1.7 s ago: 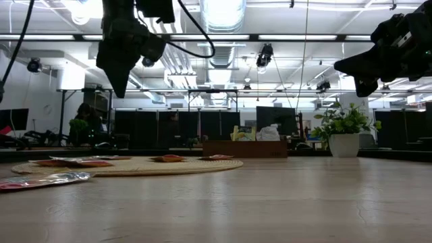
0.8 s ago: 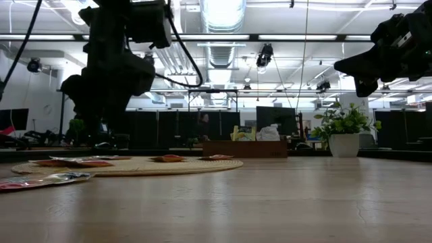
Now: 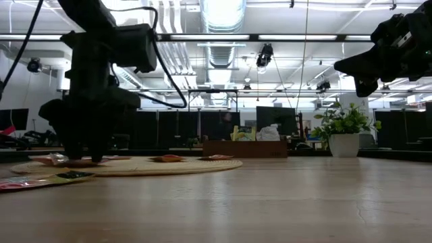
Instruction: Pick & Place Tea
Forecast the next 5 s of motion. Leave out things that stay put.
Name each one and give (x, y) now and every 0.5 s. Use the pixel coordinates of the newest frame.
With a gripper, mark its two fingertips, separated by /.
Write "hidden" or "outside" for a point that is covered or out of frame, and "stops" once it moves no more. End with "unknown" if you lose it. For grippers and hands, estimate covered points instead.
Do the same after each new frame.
yellow-orange tea packet: (80, 161) (80, 159) (91, 153) (139, 129) (185, 110) (220, 104) (224, 111) (222, 120) (219, 129) hidden hidden
robot's left gripper: (80, 161)/(97, 158) (84, 163)/(92, 161) (104, 151)/(104, 151) (155, 109)/(156, 109) (192, 113)/(192, 113) (227, 103)/(227, 103) (226, 119)/(226, 119) (227, 128)/(227, 128) (222, 129)/(222, 130) (222, 130)/(222, 133) (218, 127)/(219, 133)

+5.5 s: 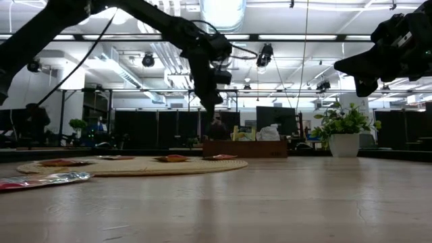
robot's left gripper: (211, 105)/(214, 111) (219, 107)/(221, 108) (213, 119)/(215, 118) (216, 126)/(218, 126) (218, 134)/(220, 135) (219, 136)/(220, 137) (220, 138)/(221, 138) (221, 137)/(221, 137) (225, 123)/(225, 123) (223, 127)/(223, 127) (216, 93)/(216, 93)

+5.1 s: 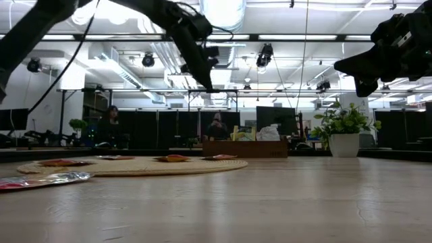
robot's left gripper: (213, 88)/(213, 88) (195, 64)/(195, 64) (158, 41)/(158, 41) (133, 47)/(125, 43) (105, 63)/(51, 37) (96, 120)/(36, 104) (80, 152)/(19, 140) (84, 154)/(27, 143) (97, 155)/(43, 145) (100, 167)/(50, 160) (97, 168)/(65, 165)

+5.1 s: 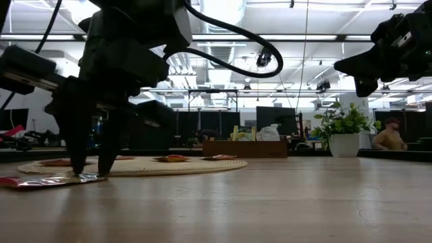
shiny red and yellow tea packet: (50, 180) (59, 172) (117, 158) (166, 154) (171, 164) (171, 166) (171, 166) (173, 165) (177, 164) (192, 149) (212, 126)
robot's left gripper: (94, 168)/(72, 166) (83, 164)/(83, 164) (139, 114)/(139, 114) (207, 72)/(207, 72) (206, 77)/(204, 76) (196, 91)/(174, 83) (167, 142)/(131, 141) (175, 157)/(141, 160) (175, 159)/(151, 161) (168, 151)/(166, 152) (205, 114)/(205, 114)

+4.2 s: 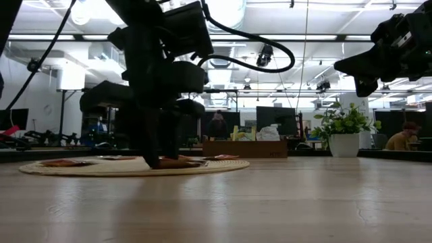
shiny red and yellow tea packet: (180, 163) (200, 140) (220, 116) (214, 115) (217, 127) (220, 134) (222, 139) (223, 140) (223, 140) (219, 141) (215, 142)
robot's left gripper: (172, 159)/(156, 162) (183, 132)/(182, 132) (210, 111)/(210, 111) (206, 113)/(206, 113) (213, 125)/(213, 125) (221, 133)/(221, 133) (219, 137)/(219, 137) (219, 137)/(219, 139) (218, 137)/(220, 141) (211, 133)/(212, 141) (211, 128)/(213, 135)

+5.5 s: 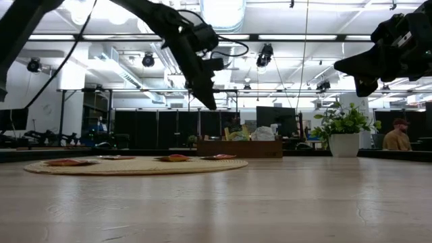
red-orange tea packet: (173, 158) (173, 158) (173, 158) (173, 158) (173, 158) (173, 157) (184, 142) (203, 119) (203, 120) (212, 129) hidden
robot's left gripper: (214, 106)/(216, 107) (197, 100)/(198, 98) (176, 92)/(175, 88) (181, 123)/(182, 121) (177, 150)/(178, 151) (178, 156)/(180, 157) (177, 153)/(177, 153) (206, 115)/(206, 115) (208, 118)/(208, 118) (217, 126)/(217, 126) (217, 135)/(217, 135)

